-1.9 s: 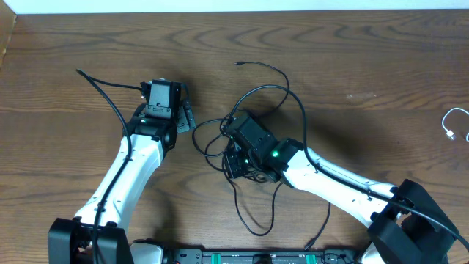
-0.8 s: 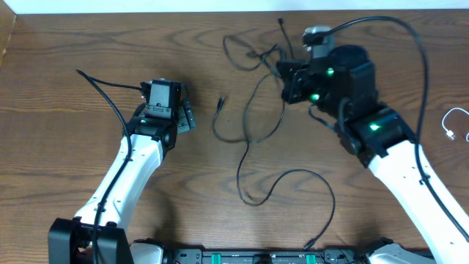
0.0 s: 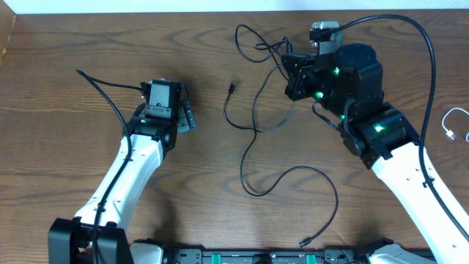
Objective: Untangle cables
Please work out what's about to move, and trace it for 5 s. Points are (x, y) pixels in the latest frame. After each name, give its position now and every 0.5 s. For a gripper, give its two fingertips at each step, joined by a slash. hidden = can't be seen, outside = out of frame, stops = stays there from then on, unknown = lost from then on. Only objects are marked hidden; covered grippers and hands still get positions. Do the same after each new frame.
black USB cable: (271, 147) (271, 150) (271, 150) (270, 152) (270, 152) (266, 158) (263, 160) (259, 164) (251, 177) (246, 174) (247, 172)
long thin black cable: (267, 48) (269, 56) (269, 57) (267, 62) (267, 63) (257, 75) (252, 81) (243, 94) (213, 103) (209, 115) (219, 124)
robot's left gripper: (150, 122)/(182, 113) (150, 122)/(182, 113) (187, 113)/(215, 106) (219, 88)/(240, 82) (227, 84)/(244, 75) (224, 83)/(241, 72) (226, 81)/(227, 80) (202, 86)/(203, 85) (115, 123)/(115, 122) (76, 147)/(76, 145) (71, 154)/(71, 153)
robot's right gripper: (284, 58)/(284, 58) (286, 65)/(286, 65) (285, 67)/(285, 67) (284, 71)/(284, 71) (282, 73)/(282, 73) (268, 83)/(268, 83) (264, 87)/(264, 87) (273, 92)/(273, 92) (299, 80)/(299, 80) (360, 89)/(360, 89) (416, 100)/(416, 100)

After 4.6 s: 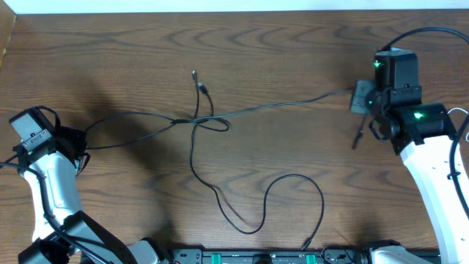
black USB cable: (245, 172) (248, 172) (250, 172) (252, 172) (253, 173) (254, 174) (253, 173) (251, 171) (248, 161) (243, 150) (243, 154)
long thin black cable: (210, 117) (221, 126) (233, 135) (242, 142) (244, 142) (244, 143) (244, 143) (243, 141) (239, 128) (230, 115) (221, 129)
robot's left gripper: (76, 147)/(76, 146) (66, 158)/(67, 157) (79, 150)/(80, 148) (148, 121)/(173, 116) (178, 124)/(205, 139) (179, 126)/(204, 145) (183, 132)/(203, 154) (181, 149)/(199, 166) (179, 140)/(180, 141) (135, 105)/(137, 105) (74, 145)/(75, 144)
robot's right gripper: (373, 90)/(373, 90) (430, 104)/(430, 104) (420, 97)/(420, 97) (402, 98)/(402, 98) (400, 98)/(400, 98) (399, 98)/(399, 98) (398, 98)/(398, 98) (397, 97)/(397, 97) (396, 97)/(396, 97) (395, 97)/(395, 97) (413, 103)/(413, 103)

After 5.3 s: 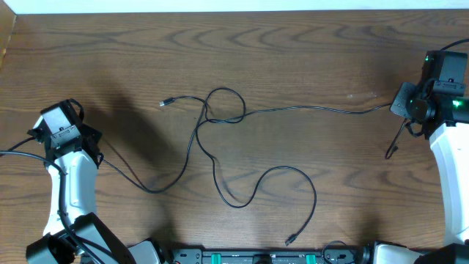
black USB cable: (245, 155) (245, 155) (245, 155) (245, 155) (245, 155) (245, 155) (244, 154) (240, 157) (233, 161) (230, 163) (238, 160)
long thin black cable: (216, 136) (213, 136) (211, 136) (209, 136) (209, 136) (209, 136) (208, 136) (205, 134) (200, 132) (204, 138) (223, 136)
robot's left gripper: (76, 145)/(77, 144) (75, 155)/(93, 126) (98, 141)/(124, 119) (157, 119)/(188, 118) (179, 118)/(208, 127) (186, 124)/(204, 132) (195, 130)/(197, 131) (162, 127)/(163, 126) (124, 135)/(125, 135) (132, 134)/(133, 133) (160, 122)/(161, 122)
robot's right gripper: (411, 102)/(411, 102) (406, 101)/(406, 101) (406, 101)/(406, 101) (404, 101)/(404, 101) (404, 101)/(404, 101) (404, 101)/(404, 101) (404, 101)/(404, 101) (401, 101)/(401, 101) (415, 109)/(415, 109) (400, 100)/(436, 119) (357, 93)/(391, 106)

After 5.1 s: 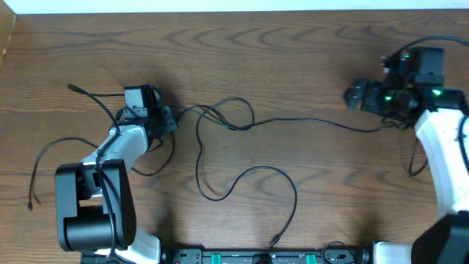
long thin black cable: (227, 135) (237, 135) (248, 135) (253, 135) (254, 135) (254, 135) (253, 135) (253, 136) stops
robot's left gripper: (166, 120)/(167, 119) (188, 119)/(189, 118) (194, 121)/(195, 121) (199, 122)/(200, 122) (199, 122)/(200, 122) (199, 122)/(200, 122) (199, 122)/(200, 122) (199, 122)/(200, 122) (199, 127)/(200, 127) (198, 131)/(199, 131) (193, 135)/(194, 135)
robot's right gripper: (346, 94)/(379, 103) (291, 105)/(321, 104) (260, 119)/(288, 112) (248, 126)/(276, 117) (248, 125)/(274, 117) (246, 126)/(273, 121) (246, 130)/(273, 124) (248, 130)/(267, 126) (248, 128)/(264, 124) (243, 123)/(264, 120) (241, 121)/(262, 119)

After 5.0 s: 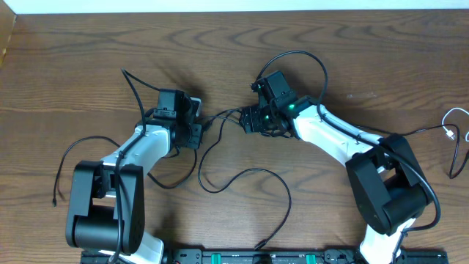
robot's right gripper: (241, 121)/(262, 119) (238, 128)/(259, 125) (243, 131)/(254, 129) (241, 131)/(256, 128) (227, 129)/(250, 124) (236, 114)/(255, 117) (236, 126)/(257, 126) (249, 129)/(264, 128) (256, 129)/(263, 128) (250, 128)/(265, 127) (236, 121)/(251, 121)

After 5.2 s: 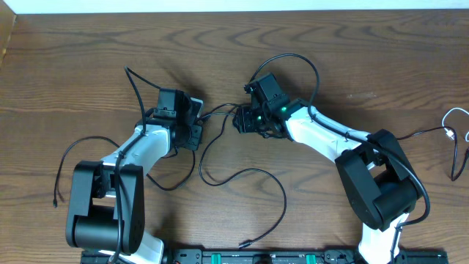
robot's right gripper: (235, 121)/(250, 121) (230, 126)/(252, 121) (231, 117)/(257, 116) (237, 110)/(266, 115) (236, 115)/(266, 117) (238, 117)/(265, 118) (238, 121)/(266, 120) (233, 121)/(262, 119) (232, 116)/(259, 117) (236, 110)/(265, 111) (232, 119)/(263, 115)

